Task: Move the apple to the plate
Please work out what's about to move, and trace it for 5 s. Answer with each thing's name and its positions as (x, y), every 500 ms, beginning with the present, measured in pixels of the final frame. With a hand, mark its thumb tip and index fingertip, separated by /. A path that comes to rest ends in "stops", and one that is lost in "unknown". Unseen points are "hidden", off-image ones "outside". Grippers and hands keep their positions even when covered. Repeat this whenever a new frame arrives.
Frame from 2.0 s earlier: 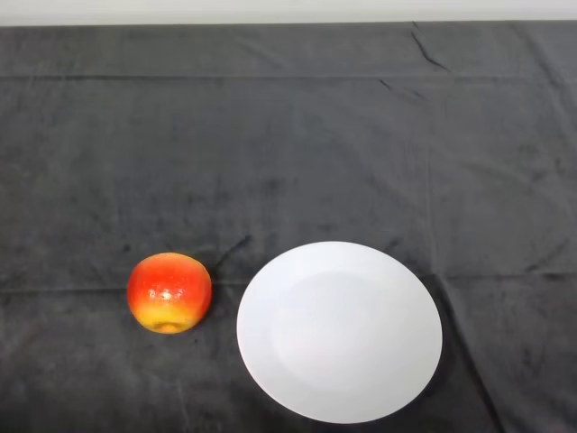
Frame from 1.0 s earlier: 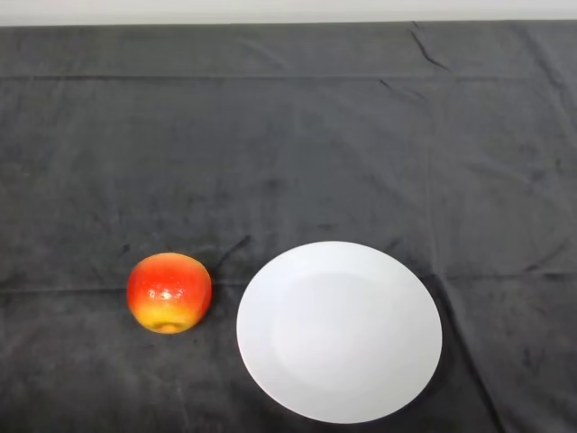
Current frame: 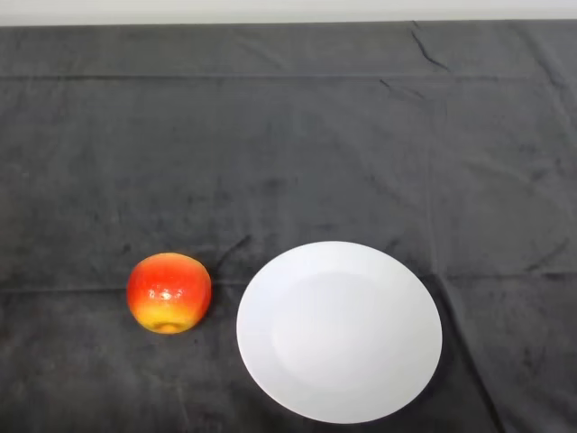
red and yellow apple: (170, 293) (170, 293) (170, 293) (170, 293) (170, 293) (180, 290) (190, 278) (230, 262) (305, 300) (341, 318) (366, 302)
black robot hand: outside outside (58, 334)/(0, 167) (109, 339)/(54, 164) (151, 345)/(124, 166) (180, 349)/(179, 171) (196, 328)/(207, 231) (229, 311)/(252, 216) (298, 352)/(344, 263) (333, 371)/(384, 285) (340, 367)/(393, 243)

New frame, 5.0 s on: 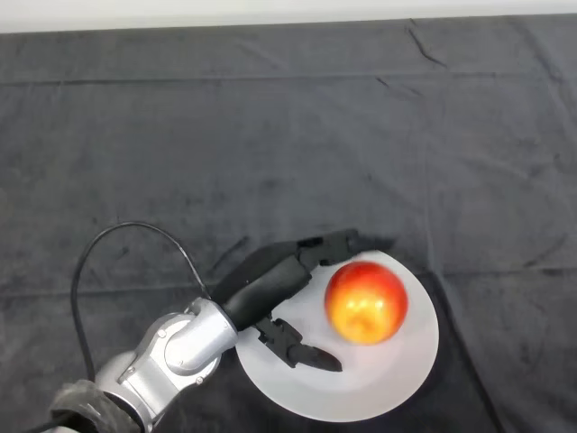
red and yellow apple: (366, 302) (389, 277) (385, 279) (390, 280) stops
black robot hand: (340, 367)/(393, 243) (340, 364)/(384, 199) (298, 353)/(343, 184) (211, 290)/(222, 97) (126, 207)/(32, 0) outside outside outside outside outside outside

